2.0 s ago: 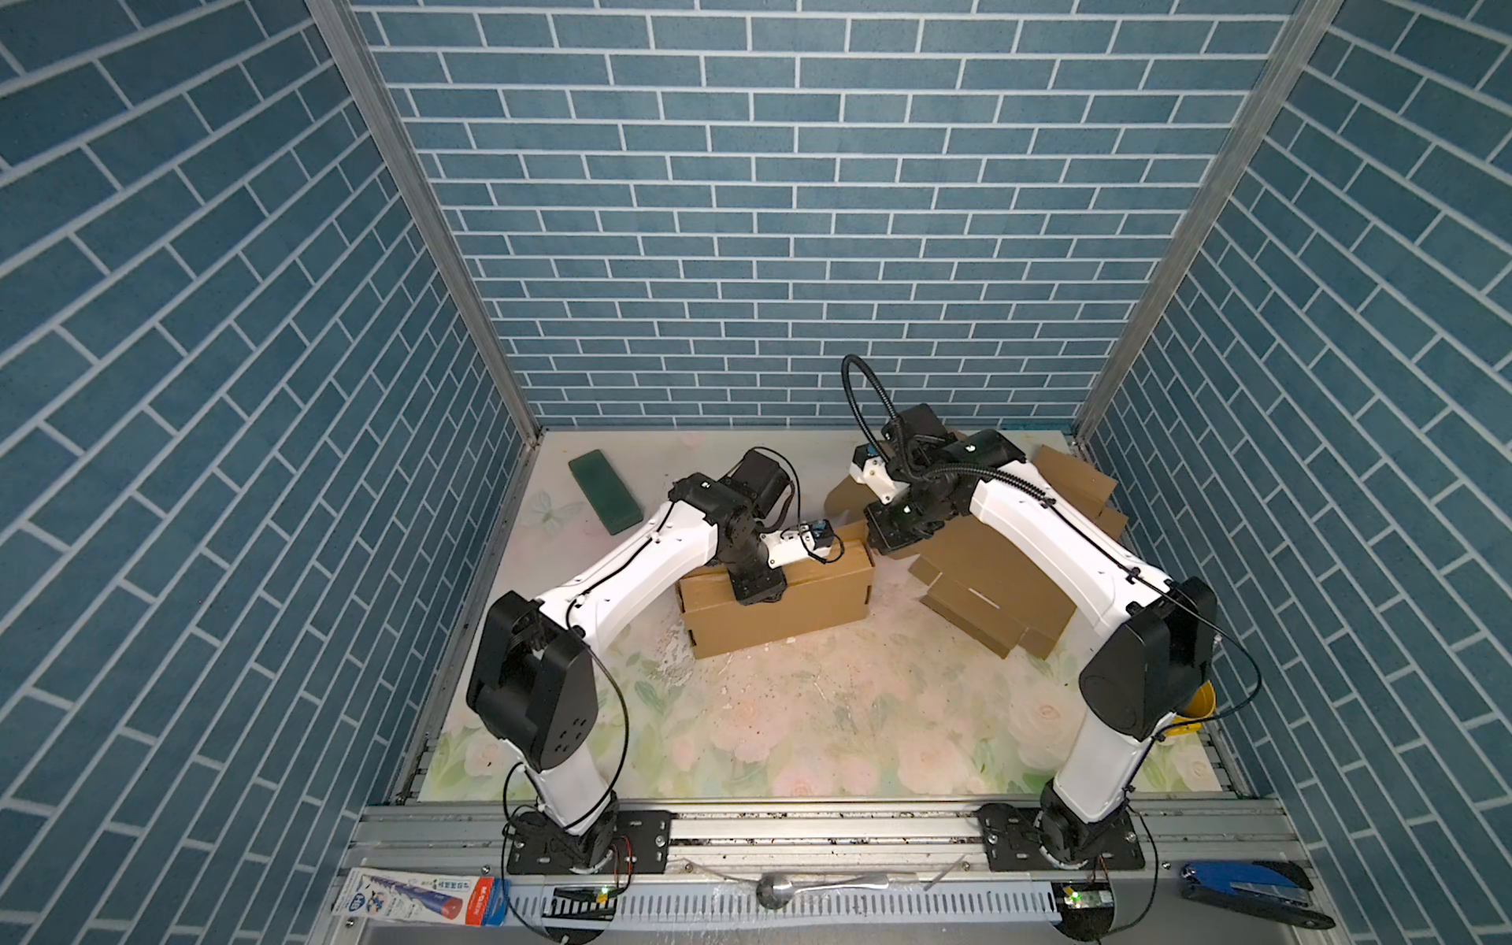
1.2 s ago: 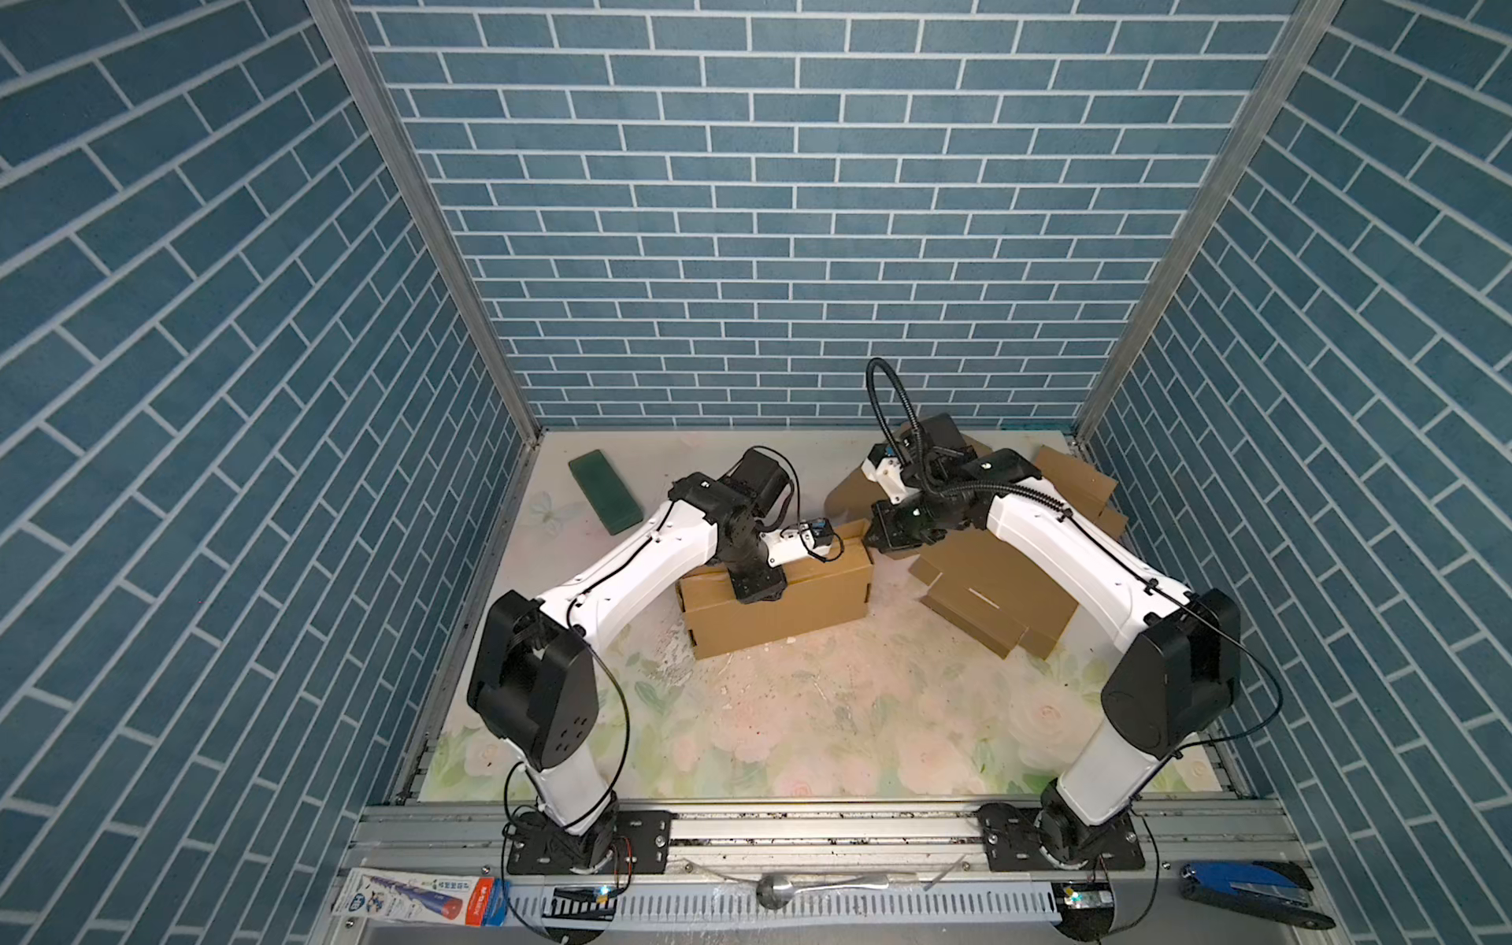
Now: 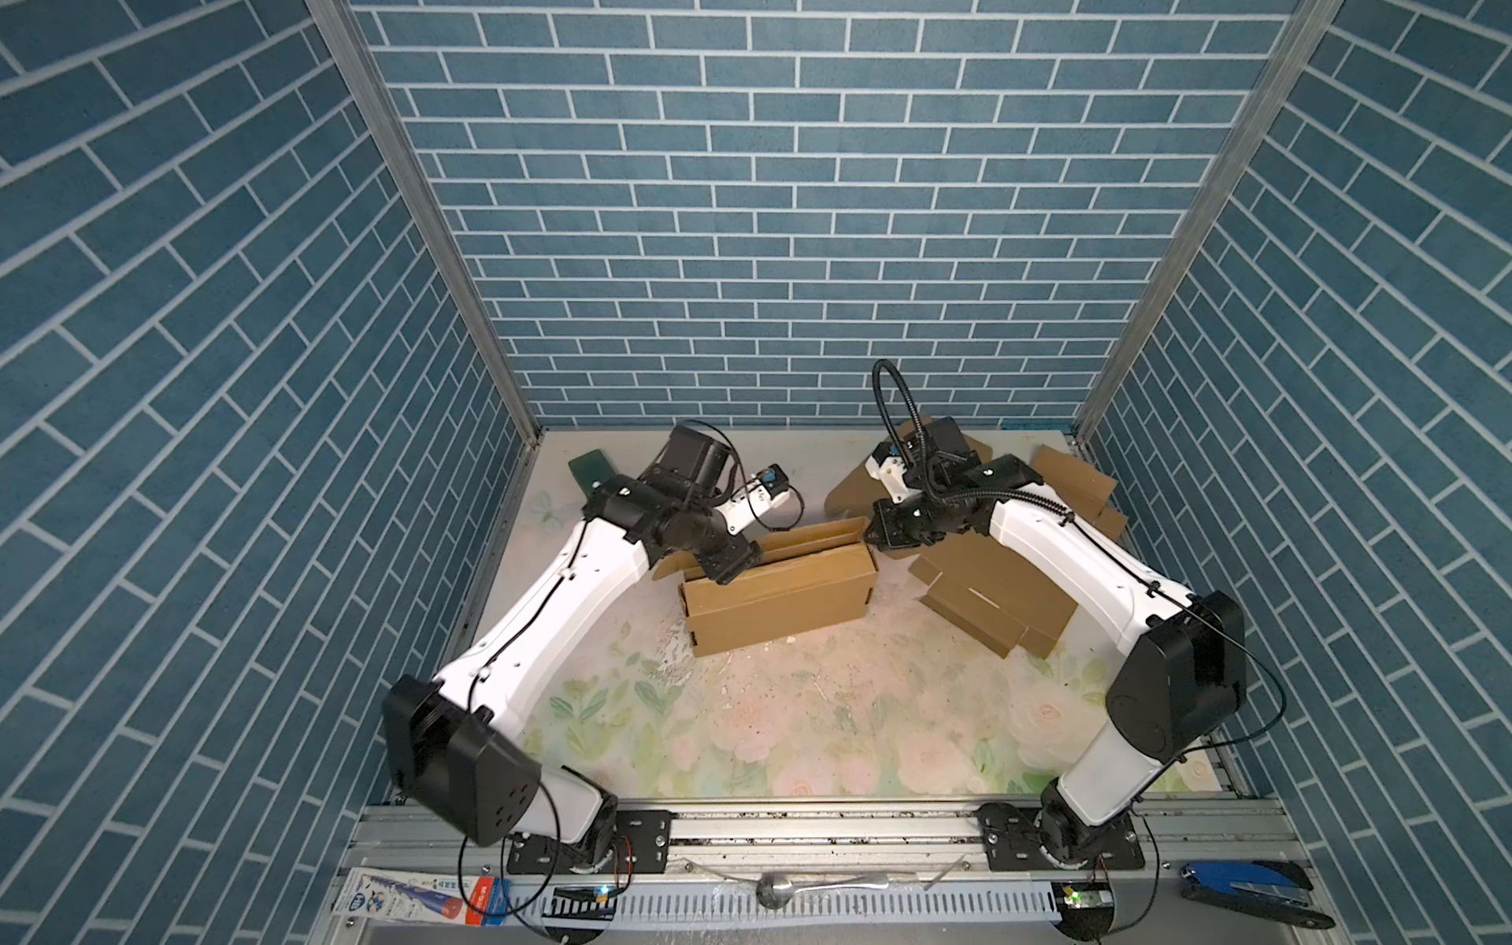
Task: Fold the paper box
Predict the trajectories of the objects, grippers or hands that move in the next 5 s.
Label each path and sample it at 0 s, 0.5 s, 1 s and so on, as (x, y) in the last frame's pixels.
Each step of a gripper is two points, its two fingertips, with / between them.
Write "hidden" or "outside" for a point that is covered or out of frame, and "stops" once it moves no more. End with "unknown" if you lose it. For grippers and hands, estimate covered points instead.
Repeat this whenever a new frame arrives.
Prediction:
robot's left gripper: (732, 525)/(756, 559) (649, 573)/(679, 585) (650, 563)/(678, 569) (675, 573)/(675, 573) (684, 571)/(684, 571) stops
robot's right gripper: (866, 539)/(866, 539) (865, 537)/(865, 537) (865, 537)/(865, 537) (864, 537)/(865, 537) (865, 536)/(865, 536) (864, 535)/(864, 535) (865, 534)/(865, 534) (864, 541)/(868, 541) (881, 535)/(905, 534) (832, 578)/(846, 514) (803, 594)/(797, 530)

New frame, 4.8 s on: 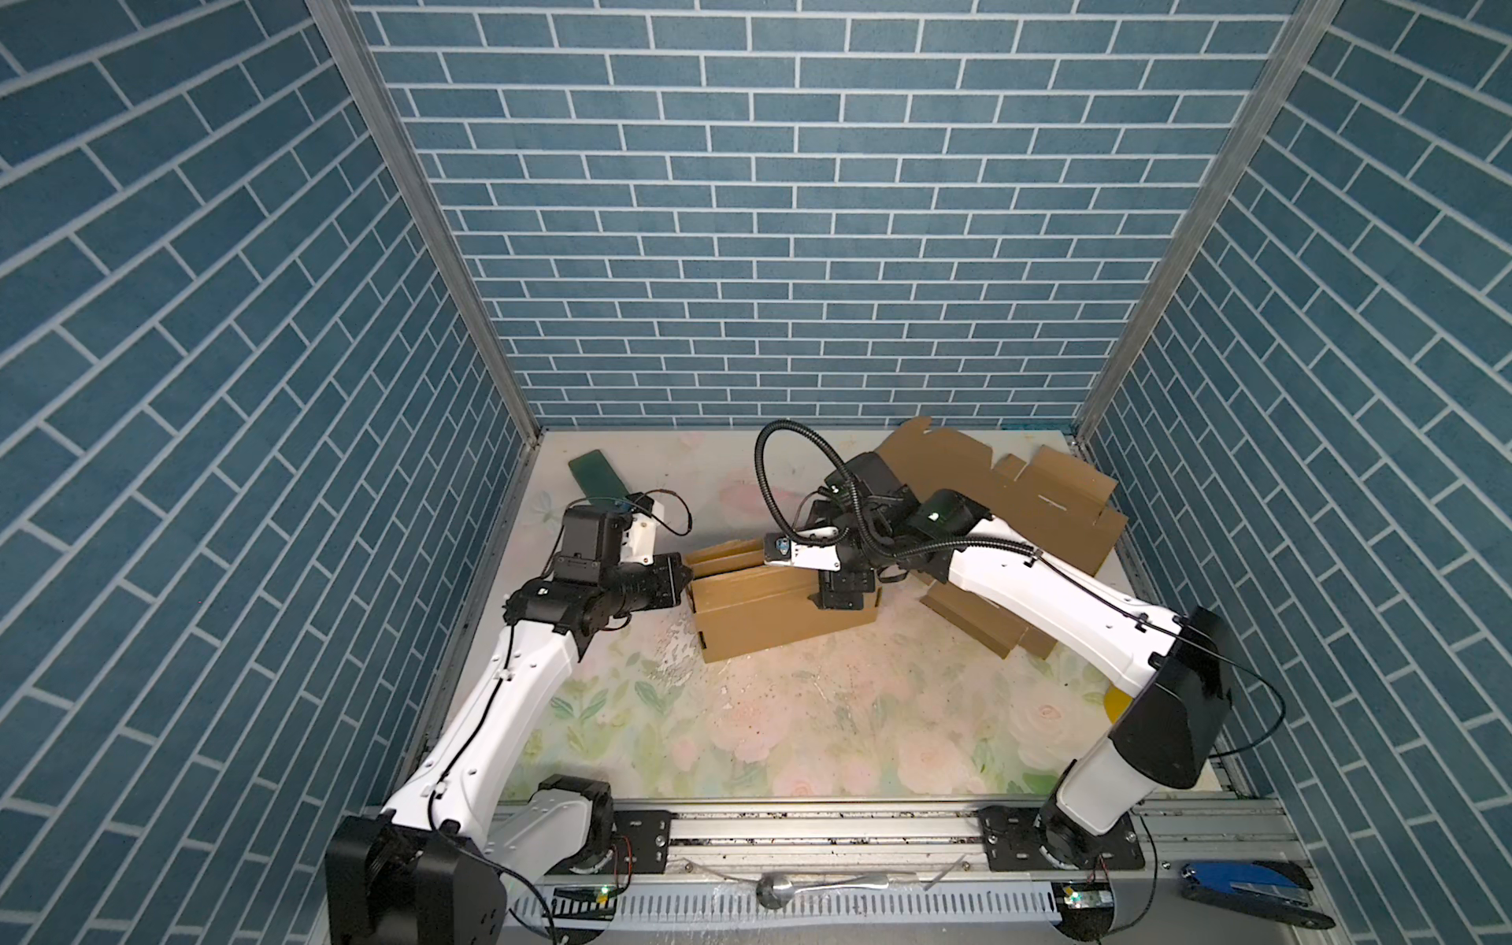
robot's left gripper: (691, 576)/(692, 576) (691, 576)/(692, 576) (692, 576)/(692, 576) (693, 576)/(694, 576) (694, 576)/(694, 575) (695, 577)/(696, 576) (694, 581)/(696, 581) (668, 566)/(691, 559) (683, 526)/(698, 515) (693, 553)/(701, 549) (692, 562)/(699, 558)
robot's right gripper: (811, 595)/(808, 530) (797, 587)/(789, 523) (784, 582)/(775, 519) (785, 597)/(777, 538) (783, 597)/(779, 540) (780, 596)/(779, 547) (775, 585)/(775, 548) (774, 582)/(777, 546) (772, 579)/(777, 543) (773, 580)/(779, 542) (775, 573)/(793, 527)

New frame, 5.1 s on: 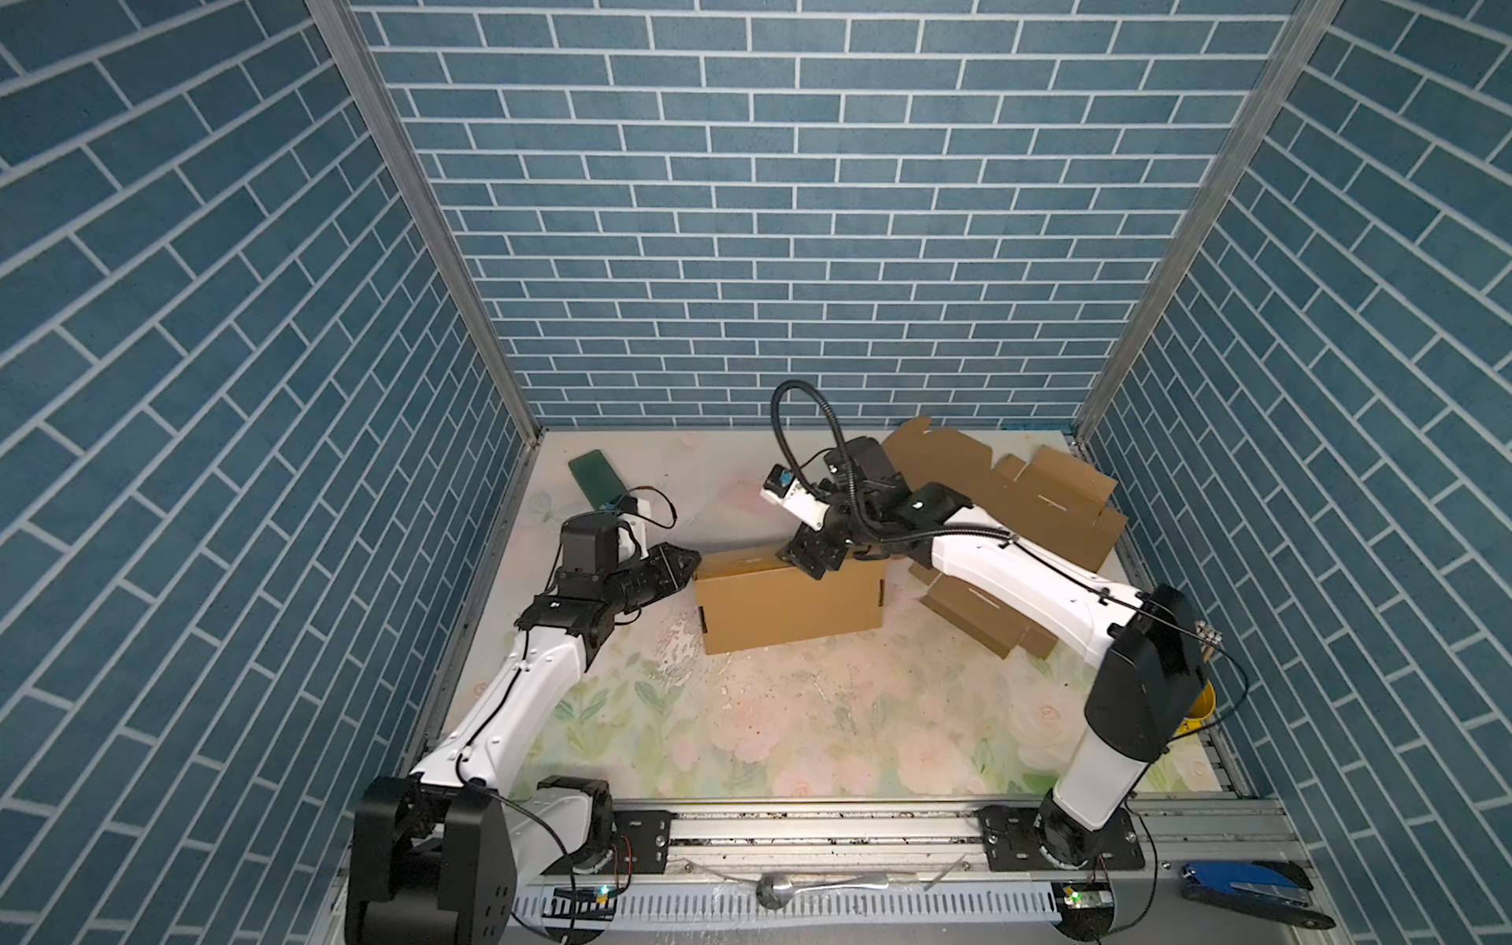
folded brown cardboard box: (789, 593) (789, 593) (789, 595) (785, 601) (779, 606) (775, 607) (770, 600) (761, 591) (754, 591) (746, 591) (729, 576)
robot's left gripper: (691, 562)/(699, 559) (691, 565)/(699, 562) (692, 570)/(699, 567) (683, 573)/(703, 565) (674, 600)/(694, 593) (672, 601)/(694, 592) (670, 601)/(692, 593) (659, 603)/(688, 592) (651, 562)/(685, 555) (632, 551)/(665, 542) (611, 535)/(645, 526)
robot's right gripper: (780, 552)/(804, 509) (883, 511)/(919, 514) (872, 561)/(895, 567) (865, 564)/(884, 569) (854, 604)/(881, 603) (863, 646)/(899, 645) (854, 572)/(885, 579) (867, 614)/(897, 615) (824, 579)/(848, 527) (774, 579)/(770, 524) (753, 556)/(752, 537)

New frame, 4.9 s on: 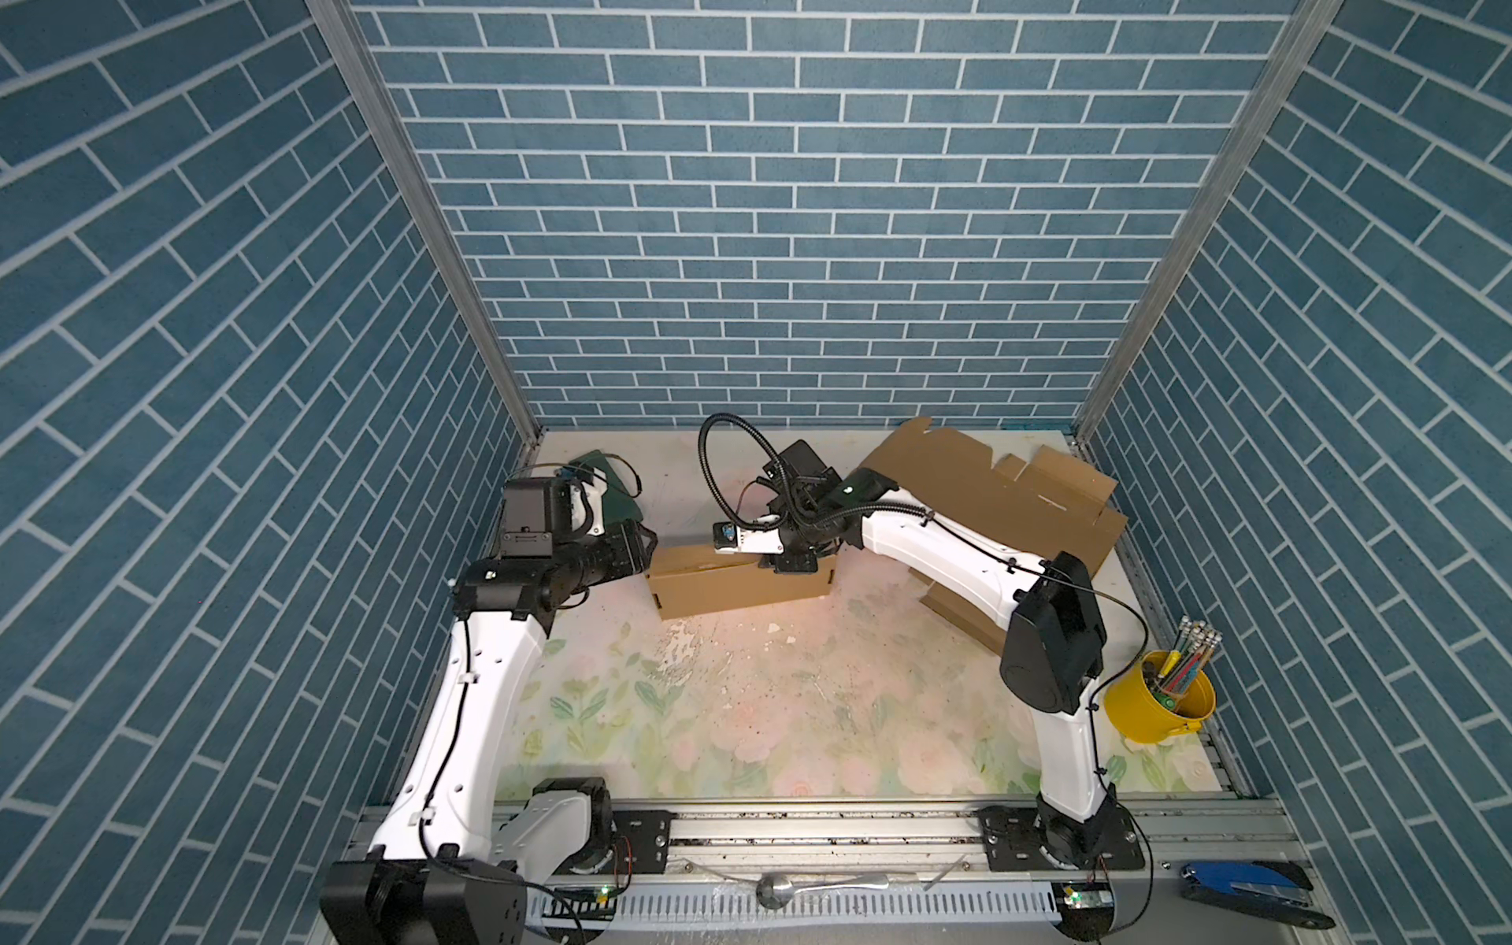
folded brown cardboard box: (742, 574) (676, 586) (697, 619) (672, 626) (620, 640) stops
die-cut cardboard box blank: (983, 529) (983, 529) (983, 529) (983, 529) (983, 529) (983, 529) (985, 529) (960, 541) (929, 555) (897, 569) (891, 572)
robot's left gripper: (622, 547)/(655, 537) (578, 511)/(617, 501) (584, 516)/(640, 502) (593, 508)/(635, 492) (675, 491)/(717, 490) (733, 502)/(783, 506) (665, 516)/(713, 508) (657, 500)/(699, 492) (628, 487)/(668, 475) (620, 491)/(661, 475) (802, 551)/(831, 555)
robot's right gripper: (760, 564)/(758, 545) (703, 610)/(711, 560) (778, 562)/(809, 548) (699, 612)/(727, 609) (865, 533)/(898, 539) (872, 559)/(907, 543) (878, 551)/(892, 532) (879, 534)/(880, 533) (842, 614)/(842, 608) (898, 573)/(937, 547) (996, 566)/(1036, 585)

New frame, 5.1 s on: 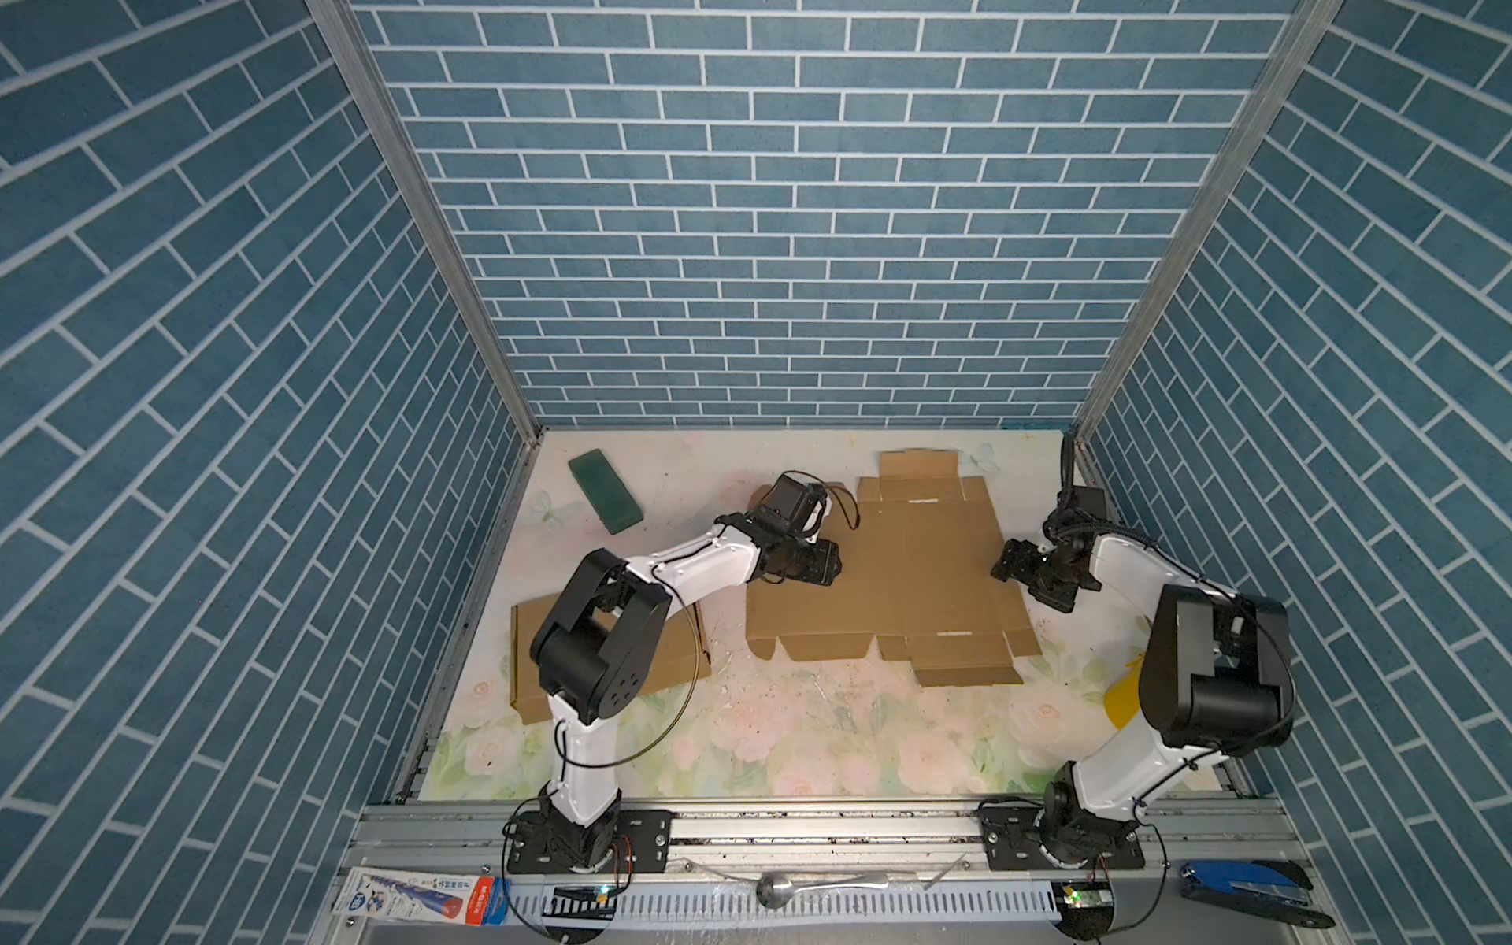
die-cut cardboard box blank: (891, 572) (888, 572) (884, 572) (882, 578) (881, 586) (879, 594) stops
robot's left gripper: (812, 562)/(838, 567) (805, 578)/(824, 581) (805, 578)/(823, 580) (806, 579)/(820, 581) (806, 568)/(834, 573) (681, 509)/(716, 502) (699, 482)/(731, 473) (729, 454)/(760, 450) (782, 485)/(815, 487) (809, 496)/(835, 497) (776, 480)/(802, 477)
robot's right gripper: (993, 574)/(1034, 596) (980, 564)/(1012, 586) (978, 566)/(996, 575) (984, 566)/(985, 566) (958, 506)/(958, 505) (909, 516)/(909, 516) stops

